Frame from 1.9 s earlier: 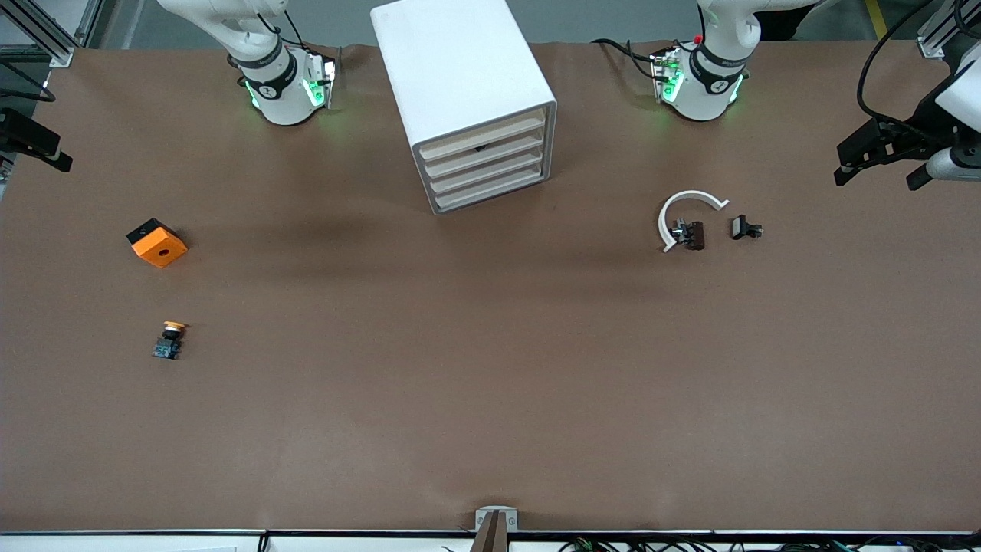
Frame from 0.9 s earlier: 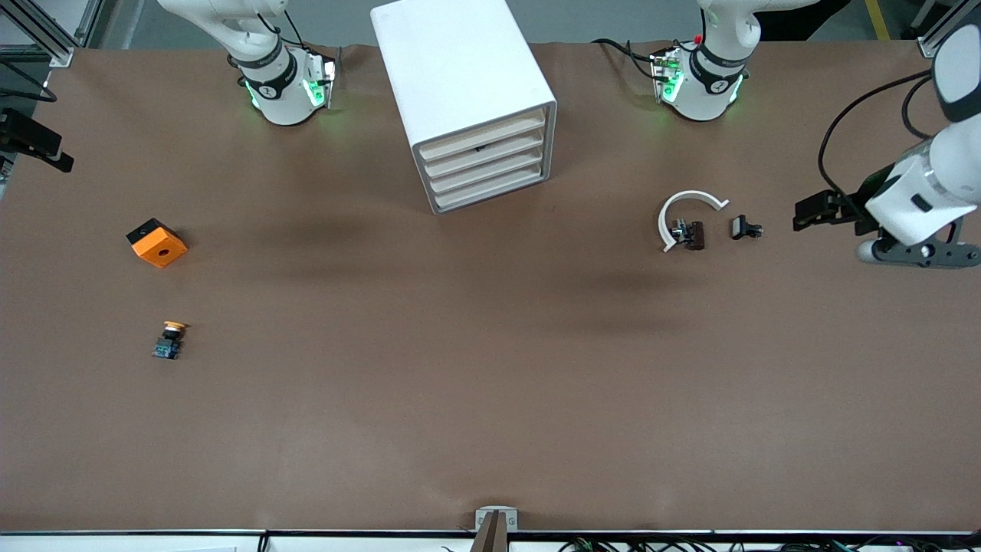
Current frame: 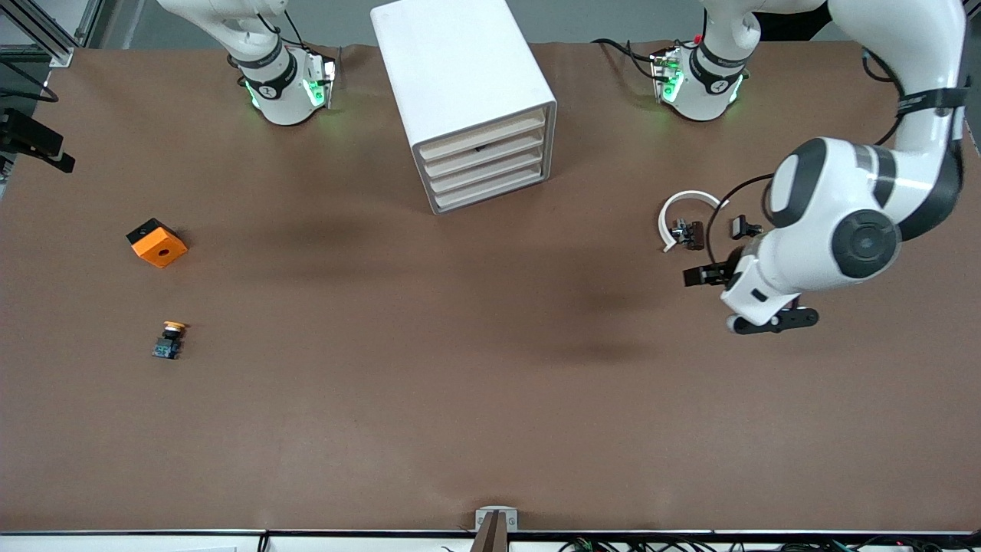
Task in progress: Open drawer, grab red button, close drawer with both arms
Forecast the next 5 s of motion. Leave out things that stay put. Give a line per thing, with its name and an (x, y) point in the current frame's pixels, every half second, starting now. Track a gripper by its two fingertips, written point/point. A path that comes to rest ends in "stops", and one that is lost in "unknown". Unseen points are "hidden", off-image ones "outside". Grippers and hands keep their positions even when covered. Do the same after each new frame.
robot's left gripper: (693, 279)/(741, 273) (636, 276)/(678, 257) (590, 258)/(625, 227) (568, 230)/(592, 190) (564, 206)/(581, 170) (561, 202)/(572, 172) (540, 181)/(549, 158) (530, 173)/(536, 154) (524, 172)/(529, 154) stops

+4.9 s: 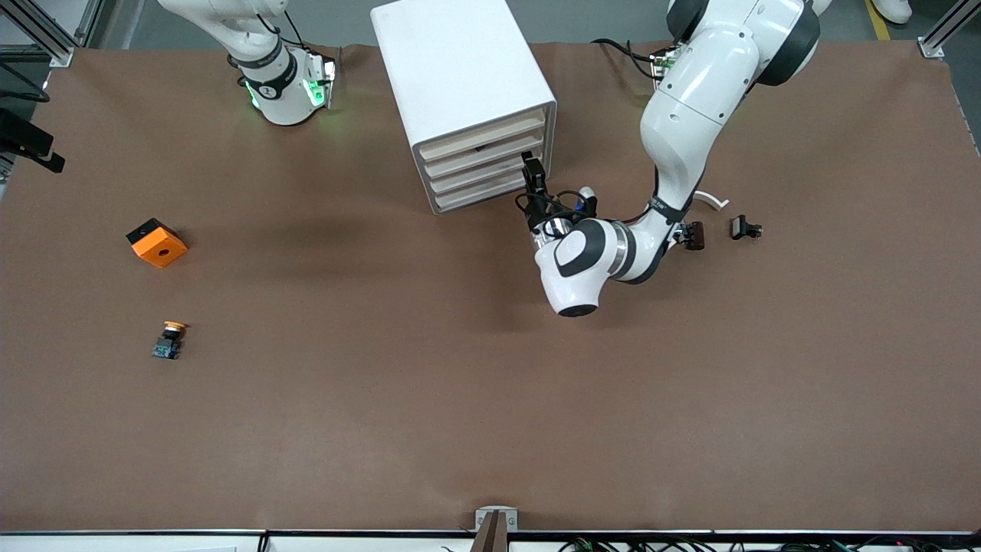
white drawer: (475, 121) (475, 121) (478, 128) (482, 141) (486, 153) (490, 166) (495, 179) stops
red push button: hidden hidden hidden hidden (500, 169) (503, 177) (509, 190) stops
robot's left gripper: (526, 167)/(525, 152) (520, 152)/(520, 138) (521, 136)/(521, 130) (523, 137)/(523, 134) (531, 160)/(531, 157) (541, 184)/(542, 180) (543, 196)/(546, 178) (551, 230)/(570, 195) (585, 255)/(616, 223) (652, 287)/(689, 263) (681, 337)/(718, 317)
robot's right gripper: outside/(59, 166) outside/(59, 167) outside/(58, 167) outside/(56, 169) outside/(64, 197) (24, 229)/(86, 233) (69, 237)/(124, 251) (243, 211)/(289, 239) (385, 198)/(424, 228) (460, 194)/(494, 223) (474, 194)/(507, 222)

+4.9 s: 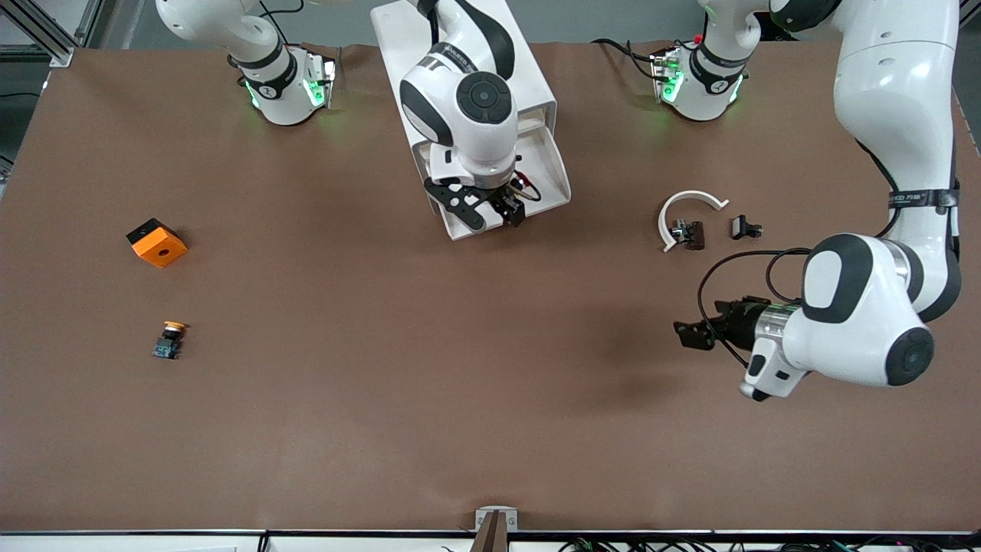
red push button: (509, 190) (509, 190) (509, 190) (509, 190) (509, 191) (454, 232) (339, 299) (283, 319) (235, 333) (211, 340) (212, 339)
robot's left gripper: (676, 325)/(714, 305) (703, 356)/(739, 334) (713, 351)/(756, 340) (708, 339)/(755, 330) (709, 321)/(755, 312) (706, 318)/(752, 309) (666, 313)/(712, 301) (588, 282)/(633, 268) (542, 271)/(584, 260) (515, 247)/(556, 239) (494, 228)/(534, 219)
robot's right gripper: (472, 194)/(505, 222) (478, 194)/(510, 222) (482, 190)/(514, 217) (486, 190)/(514, 213) (494, 197)/(508, 209) (457, 231)/(474, 243) (327, 313)/(345, 322) (236, 349)/(255, 353) (208, 355)/(227, 357) (190, 355)/(208, 356) (196, 351)/(214, 353)

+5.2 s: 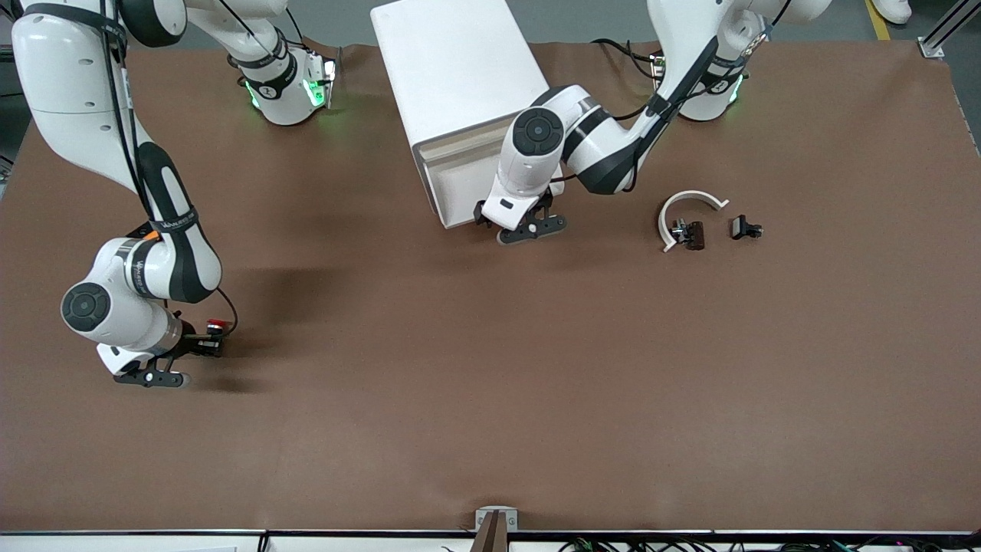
white drawer: (490, 169) (483, 146) (476, 124) stops
robot's left gripper: (489, 223)/(528, 213) (471, 202)/(509, 190) (460, 191)/(495, 174) (458, 188)/(491, 169) (455, 186)/(488, 167) (455, 200)/(489, 181) (506, 266)/(539, 244) (601, 320)/(637, 299) (714, 306)/(759, 299) (774, 279)/(825, 277) (792, 268)/(847, 268)
robot's right gripper: (196, 351)/(214, 352) (181, 351)/(218, 354) (126, 313)/(174, 318) (77, 250)/(131, 255) (68, 240)/(122, 246) (21, 227)/(81, 235) (10, 202)/(73, 210) outside/(55, 188) outside/(54, 173) outside/(58, 164) outside/(48, 157)

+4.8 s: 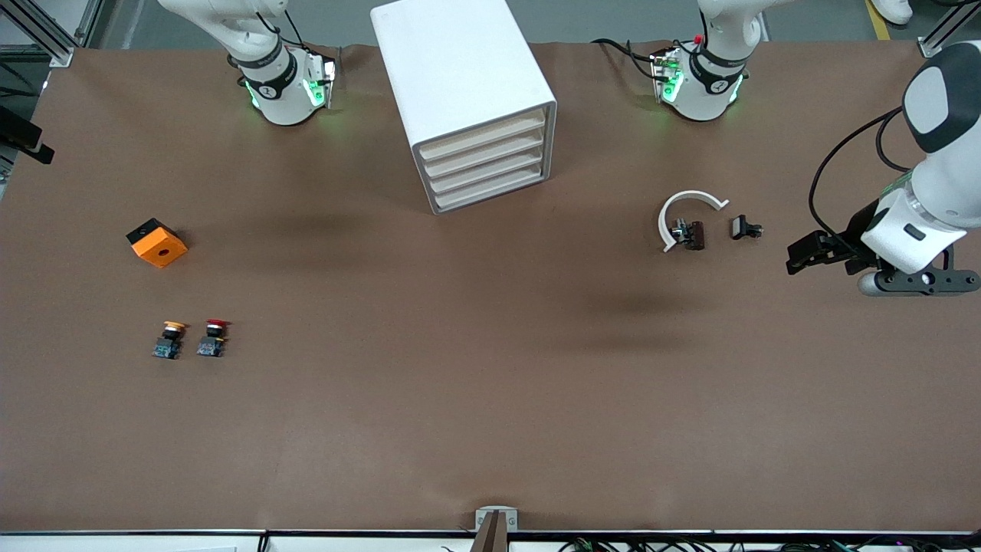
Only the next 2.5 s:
robot's left gripper: (790, 270)/(844, 270) (788, 268)/(843, 269) (786, 267)/(842, 268) (791, 250)/(847, 250) (823, 223)/(883, 222) (837, 209)/(901, 208)
robot's right gripper: outside/(49, 158) outside/(53, 158) (1, 155)/(64, 158) stops

